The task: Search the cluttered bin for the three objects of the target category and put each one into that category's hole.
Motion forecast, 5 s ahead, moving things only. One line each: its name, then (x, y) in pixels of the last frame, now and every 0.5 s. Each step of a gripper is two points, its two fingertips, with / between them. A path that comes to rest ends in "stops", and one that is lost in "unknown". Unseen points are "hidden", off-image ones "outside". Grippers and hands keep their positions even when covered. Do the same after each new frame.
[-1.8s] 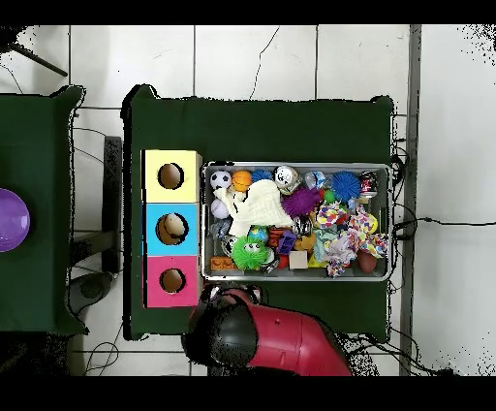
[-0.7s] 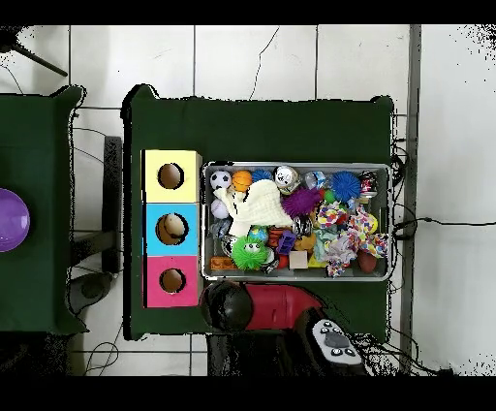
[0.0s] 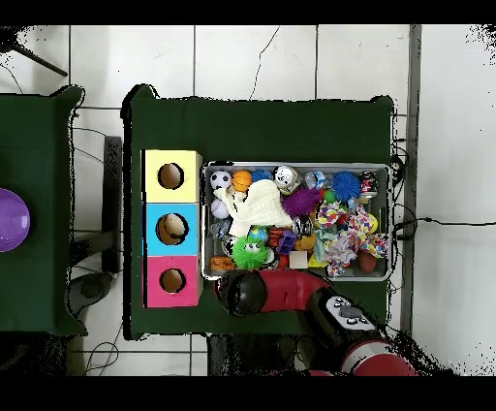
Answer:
gripper: (228, 284)/(242, 281) (232, 284)/(245, 281) (234, 285)/(248, 281) (237, 285)/(251, 281) (240, 276)/(255, 271) (234, 270)/(249, 264) (222, 261)/(237, 255) (216, 252)/(230, 246) (214, 236)/(229, 230) (225, 225)/(240, 220) (228, 224)/(243, 220)

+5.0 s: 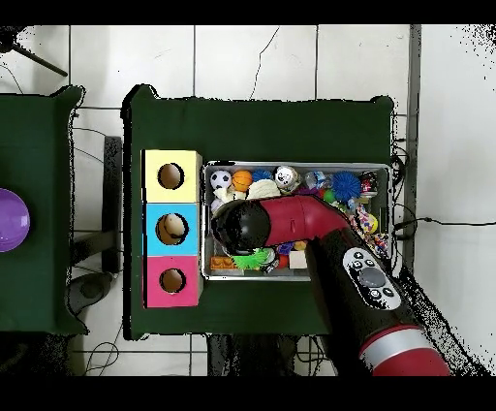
gripper: (228, 224)/(243, 220) (231, 223)/(246, 218) (244, 224)/(259, 220) (259, 224)/(273, 220) (269, 223)/(284, 219) (272, 225)/(286, 221) (273, 238)/(288, 234) (274, 250)/(289, 247) (273, 253)/(287, 250) (272, 254)/(286, 251) (275, 250)/(289, 247)

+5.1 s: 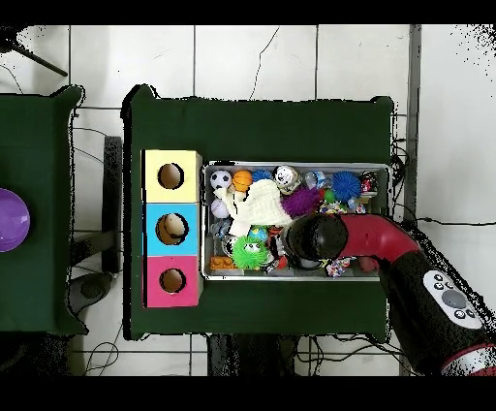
gripper: (276, 247)/(290, 244) (284, 222)/(298, 217) (291, 201)/(305, 195) (293, 194)/(307, 187) (285, 192)/(299, 185) (291, 193)/(305, 186) (314, 197)/(328, 191) (338, 209)/(352, 203) (348, 233)/(363, 227) (342, 254)/(356, 247) (322, 265)/(336, 257)

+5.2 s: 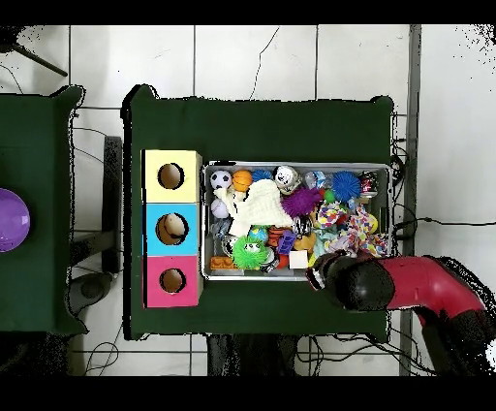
gripper: (316, 267)/(329, 259) (300, 271)/(313, 262) (290, 274)/(302, 265) (287, 275)/(299, 266) (287, 274)/(299, 265) (289, 271)/(301, 262) (289, 267)/(301, 258) (287, 258)/(299, 249) (278, 259)/(289, 249) (268, 260)/(278, 249) (264, 252)/(274, 241)

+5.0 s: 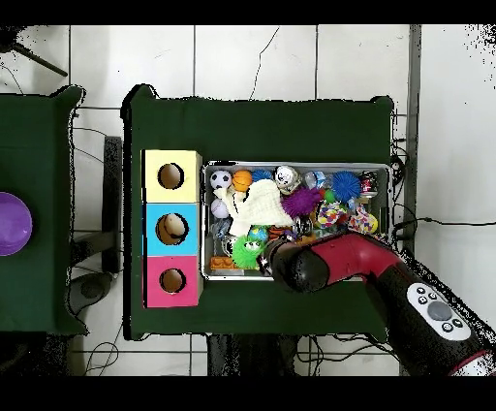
gripper: (264, 252)/(274, 241) (270, 238)/(281, 228) (279, 229)/(290, 220) (283, 224)/(294, 215) (285, 221)/(296, 212) (288, 223)/(300, 214) (291, 227)/(304, 218) (296, 230)/(310, 223) (298, 233)/(311, 227) (297, 236)/(311, 230) (291, 236)/(305, 229)

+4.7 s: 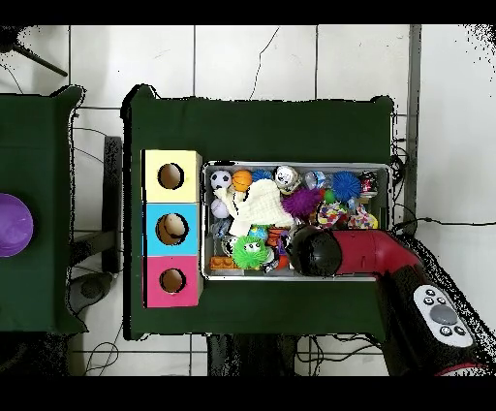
purple plastic bowl: (4, 225) (4, 226) (9, 241) (13, 259) stops
purple plastic bowl: hidden (1, 168) (1, 184) (1, 209) (1, 207) (2, 211) (4, 224) (4, 235) (8, 252) (11, 261) (11, 261)
gripper: (295, 236)/(308, 230) (291, 235)/(305, 229) (296, 228)/(309, 222) (297, 220)/(310, 214) (293, 215)/(306, 209) (290, 215)/(304, 209) (287, 214)/(301, 208) (290, 212)/(303, 206) (321, 228)/(335, 223) (335, 245)/(350, 241) (328, 260)/(342, 255)

